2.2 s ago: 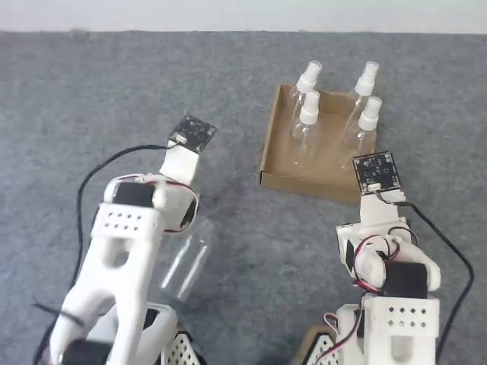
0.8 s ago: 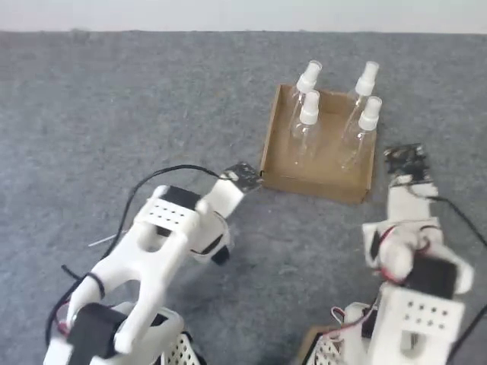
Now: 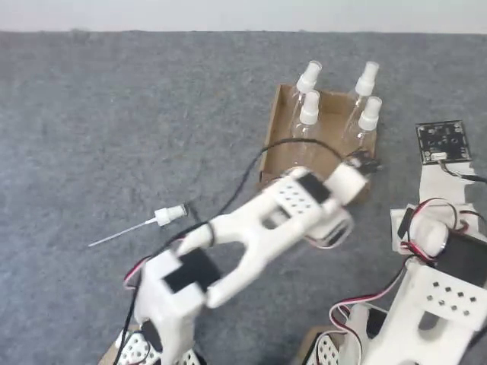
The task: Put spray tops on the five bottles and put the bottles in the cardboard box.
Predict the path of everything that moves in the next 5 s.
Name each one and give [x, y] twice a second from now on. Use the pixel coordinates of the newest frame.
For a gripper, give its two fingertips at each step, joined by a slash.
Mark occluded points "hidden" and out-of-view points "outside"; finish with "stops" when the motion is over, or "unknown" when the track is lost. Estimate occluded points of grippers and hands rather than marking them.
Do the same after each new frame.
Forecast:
left gripper: [310, 233]/[326, 248] [347, 233]/[362, 251] [342, 210]/[358, 228] [291, 172]/[316, 187] [214, 146]/[248, 157] [143, 155]/[180, 161] [116, 160]/[154, 165] [118, 164]/[155, 171] [138, 183]/[170, 194] [162, 200]/[188, 213] [162, 197]/[182, 207]
right gripper: [406, 224]/[417, 225] [414, 225]/[425, 227] [414, 225]/[425, 227] [403, 224]/[419, 227] [376, 226]/[396, 231] [337, 233]/[356, 243] [346, 234]/[363, 246] [387, 232]/[404, 244] [415, 239]/[434, 243] [412, 245]/[434, 239] [415, 246]/[437, 240]

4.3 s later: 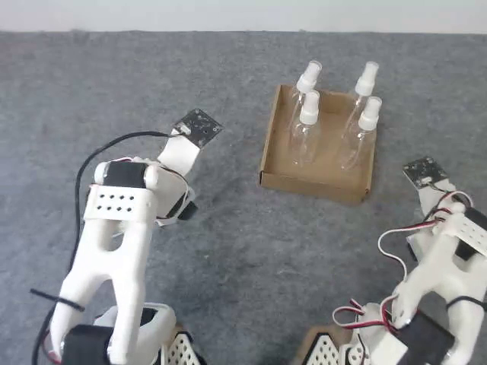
white spray top with tube: [154, 221] [151, 220] [148, 219] [150, 220] [172, 223] [182, 224] [181, 207] [158, 176] [121, 142] [141, 131] [162, 126]
left gripper: [162, 202]/[190, 215] [162, 199]/[184, 209] [162, 196]/[178, 204] [164, 194]/[176, 200] [175, 201]/[187, 205] [180, 205]/[192, 208] [181, 182]/[195, 185] [154, 142]/[170, 143] [106, 100]/[125, 99] [126, 92]/[145, 89] [149, 87]/[167, 86]
right gripper: [411, 245]/[432, 239] [414, 245]/[435, 240] [417, 246]/[439, 241] [420, 245]/[441, 240] [421, 236]/[442, 230] [416, 237]/[437, 230] [404, 213]/[428, 204] [334, 204]/[360, 189] [227, 218]/[253, 194] [199, 217]/[227, 192] [195, 214]/[223, 189]

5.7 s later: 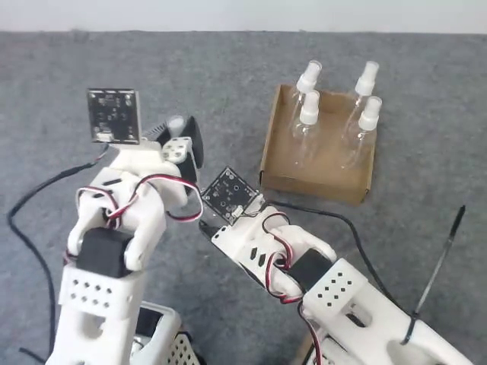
white spray top with tube: [188, 149] [197, 163] [202, 177] [202, 177] [202, 177] [202, 177] [202, 177] [202, 177] [202, 177] [199, 177] [196, 178]
left gripper: [175, 118]/[192, 116] [186, 137]/[202, 136] [191, 153]/[208, 153] [191, 153]/[208, 153] [191, 153]/[208, 153] [191, 153]/[208, 153] [191, 153]/[208, 153] [191, 153]/[208, 153] [191, 152]/[208, 152] [188, 149]/[205, 150] [169, 142]/[193, 141]
right gripper: [199, 221]/[226, 193] [194, 215]/[219, 187] [193, 219]/[218, 189] [193, 221]/[218, 190] [193, 221]/[218, 190] [193, 221]/[218, 190] [193, 221]/[218, 190] [192, 220]/[219, 191] [191, 219]/[219, 190] [189, 216]/[217, 187] [188, 211]/[215, 184]

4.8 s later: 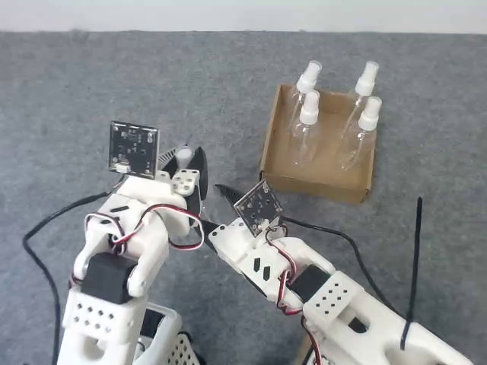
clear plastic bottle: [210, 210] [213, 212] [215, 214] [230, 204] [241, 172] [233, 136] [226, 159] [244, 173] [302, 152] [330, 141] [329, 144]
white spray top with tube: [194, 176] [200, 182] [203, 186] [218, 175] [230, 139] [220, 99] [212, 123] [233, 141] [301, 122] [334, 113] [335, 118]
left gripper: [184, 145]/[201, 146] [147, 136]/[182, 135] [161, 139]/[193, 140] [154, 137]/[184, 139] [154, 151]/[193, 157] [187, 176]/[233, 194] [199, 178]/[246, 203] [201, 176]/[249, 203] [203, 176]/[237, 194] [192, 172]/[207, 178] [180, 167]/[185, 168]
right gripper: [188, 214]/[214, 184] [189, 207]/[218, 183] [191, 210]/[220, 188] [205, 199]/[236, 180] [215, 165]/[250, 148] [206, 130]/[244, 114] [198, 154]/[236, 135] [215, 167]/[254, 148] [278, 140]/[317, 132] [310, 125]/[348, 124] [311, 126]/[348, 126]

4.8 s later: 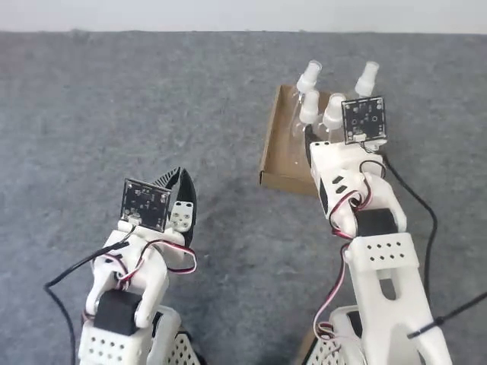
clear plastic bottle: [328, 144] [332, 144] [330, 150] [327, 157] [327, 157] [324, 158] [323, 158] [323, 162] stops
white spray top with tube: [333, 118] [339, 119] [336, 125] [333, 133] [333, 133] [329, 134] [330, 134] [332, 141] [328, 143] stops
left gripper: [180, 167]/[185, 168] [180, 167]/[185, 168] [180, 167]/[185, 168] [180, 167]/[185, 168] [180, 167]/[185, 168] [181, 168]/[186, 169] [180, 167]/[185, 168] [180, 167]/[185, 168] [180, 167]/[185, 168] [179, 167]/[184, 167] [145, 163]/[150, 163]
right gripper: [308, 125]/[346, 125] [316, 127]/[352, 128] [314, 134]/[349, 134] [311, 141]/[346, 141] [311, 141]/[346, 141] [309, 143]/[352, 140] [309, 142]/[354, 140] [313, 140]/[356, 139] [316, 125]/[357, 124] [320, 121]/[358, 119] [323, 172]/[347, 169]

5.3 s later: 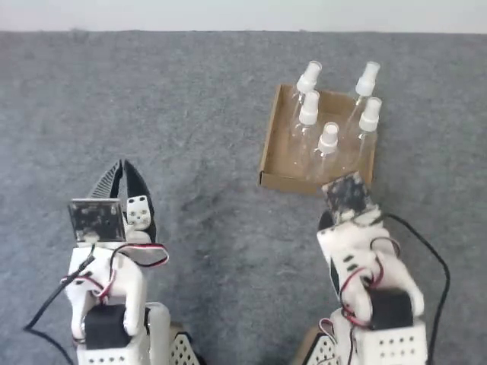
left gripper: [120, 160]/[126, 159] [128, 192]/[135, 191] [129, 233]/[136, 232] stops
right gripper: [326, 211]/[339, 207] [324, 236]/[332, 233] [329, 252]/[336, 249] stops

